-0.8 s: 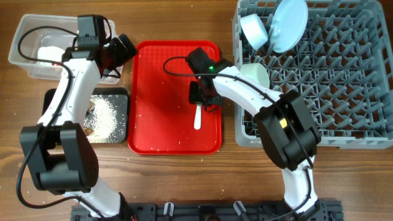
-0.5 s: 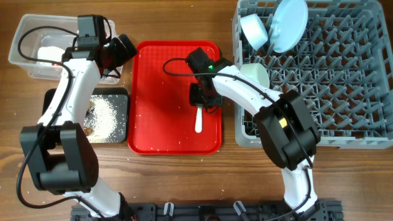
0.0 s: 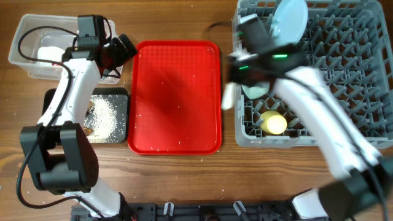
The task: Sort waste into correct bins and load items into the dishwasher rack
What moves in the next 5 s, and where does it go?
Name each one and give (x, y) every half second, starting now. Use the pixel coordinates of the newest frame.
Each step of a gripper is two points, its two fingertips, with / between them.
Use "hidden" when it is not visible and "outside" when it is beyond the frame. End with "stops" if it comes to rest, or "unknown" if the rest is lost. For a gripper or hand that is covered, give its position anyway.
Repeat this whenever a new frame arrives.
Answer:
white plastic spoon: (232, 88) (312, 66) (304, 69) (298, 71) stops
robot's left gripper: (110, 66)/(133, 49) (110, 66)/(133, 49) (110, 66)/(133, 49) (110, 66)/(133, 49) (110, 66)/(132, 49) (110, 66)/(132, 49) (107, 69)/(131, 52) (66, 70)/(100, 53) (91, 114)/(120, 105) (99, 123)/(127, 116) (100, 123)/(128, 116)
robot's right gripper: (233, 75)/(235, 75) (310, 53)/(322, 63) (302, 57)/(329, 76) (342, 70)/(377, 92) (285, 112)/(314, 116) (284, 111)/(314, 112) stops

